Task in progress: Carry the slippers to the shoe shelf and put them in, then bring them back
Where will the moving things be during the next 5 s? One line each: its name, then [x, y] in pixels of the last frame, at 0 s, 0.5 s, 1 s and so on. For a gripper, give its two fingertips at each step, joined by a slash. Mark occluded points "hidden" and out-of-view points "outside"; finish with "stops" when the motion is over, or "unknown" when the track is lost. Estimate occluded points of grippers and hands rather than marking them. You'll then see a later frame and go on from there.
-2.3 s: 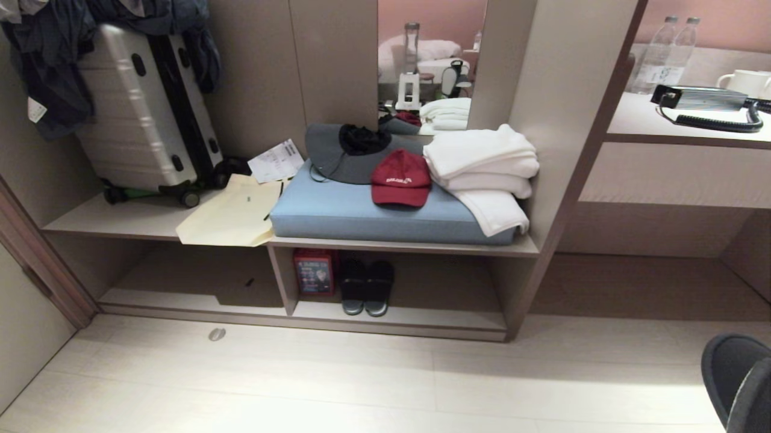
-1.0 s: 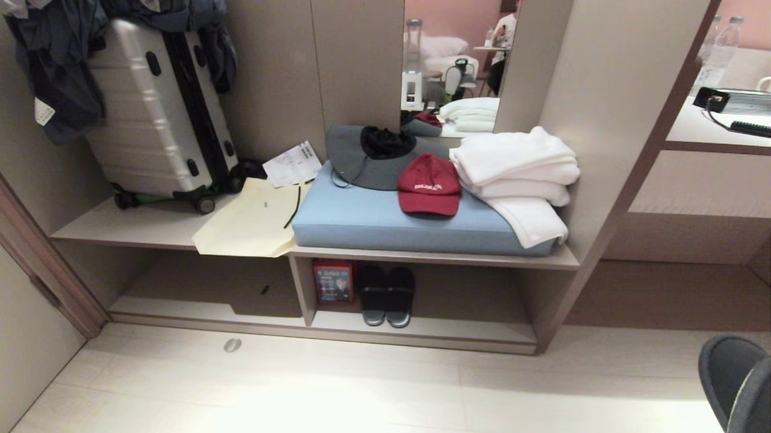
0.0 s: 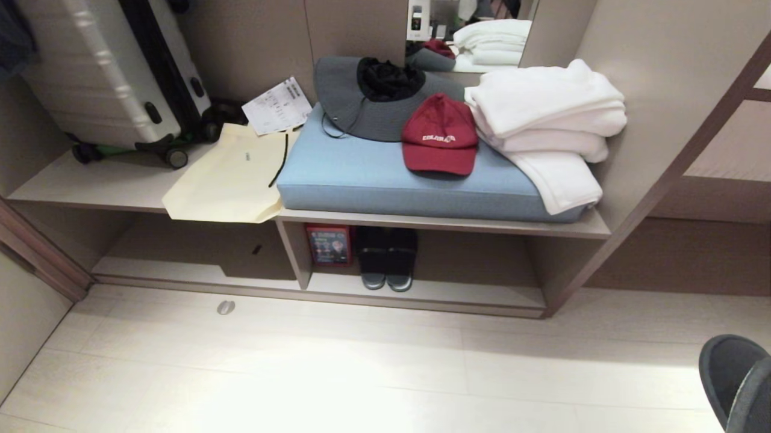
dark slipper: [757, 411] [757, 411] [757, 411] [757, 411] [757, 411] [757, 411] [757, 411] [757, 411] [757, 411] [758, 411] [766, 379]
dark slipper: [737, 387] [737, 387] [737, 387] [737, 387] [737, 387] [736, 387] [736, 387] [736, 387] [736, 387] [737, 386] [741, 340]

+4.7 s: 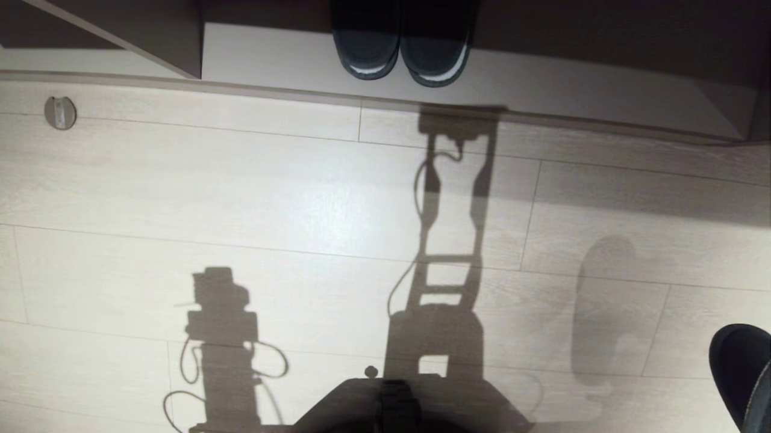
dark slipper: [767, 415] [764, 347] [701, 172] [680, 110] [651, 72] [635, 52] [618, 64] [616, 59] [614, 55] stops
dark slipper: [747, 379] [736, 306] [705, 126] [710, 78] [699, 51] [691, 43] [684, 51] stops
robot's right gripper: outside outside [728, 137]/[731, 136] [719, 73]/[723, 72] [705, 21]/[708, 21] [711, 10]/[714, 10] [678, 25]/[681, 25] outside [663, 1]/[666, 1] outside/[683, 0] outside

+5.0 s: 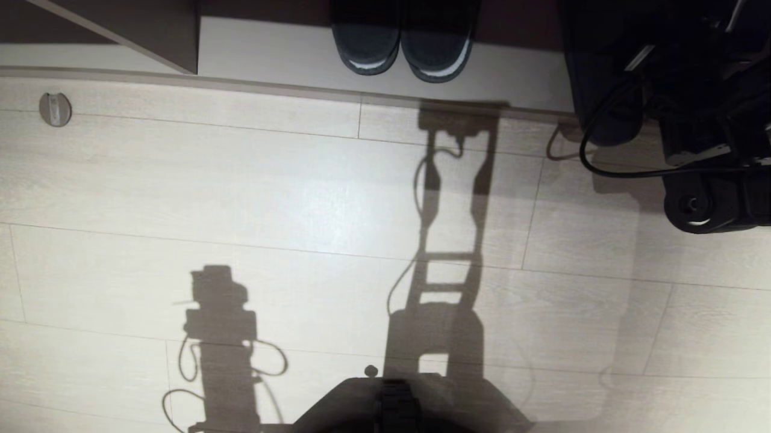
robot's right gripper: outside [626, 14]/[704, 13] [637, 38]/[712, 33] [714, 29]/[717, 29] [701, 55]/[703, 55] [684, 75]/[686, 75] [690, 70]/[692, 69] [713, 56]/[715, 55] [714, 105]/[716, 104] outside outside

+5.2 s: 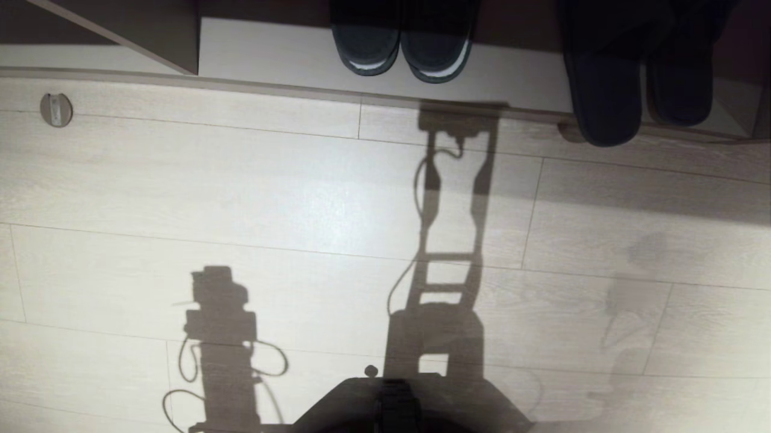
robot's right gripper: outside outside outside outside outside outside [725, 109]/[727, 109] [649, 38]/[695, 27] [625, 36]/[699, 18] [628, 2]/outside outside

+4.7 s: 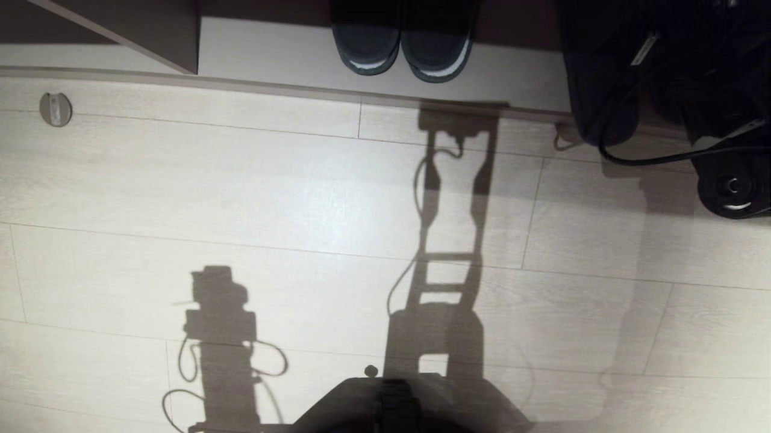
dark slipper: [605, 55] [607, 46] [618, 47] [666, 114] [734, 197] [751, 289] [720, 406] [704, 416] [708, 415] stops
dark slipper: [685, 48] [682, 44] [687, 49] [723, 93] [757, 138] hidden [766, 385] [764, 407] stops
robot's right gripper: outside outside outside [670, 62]/[673, 62] outside outside outside outside stops

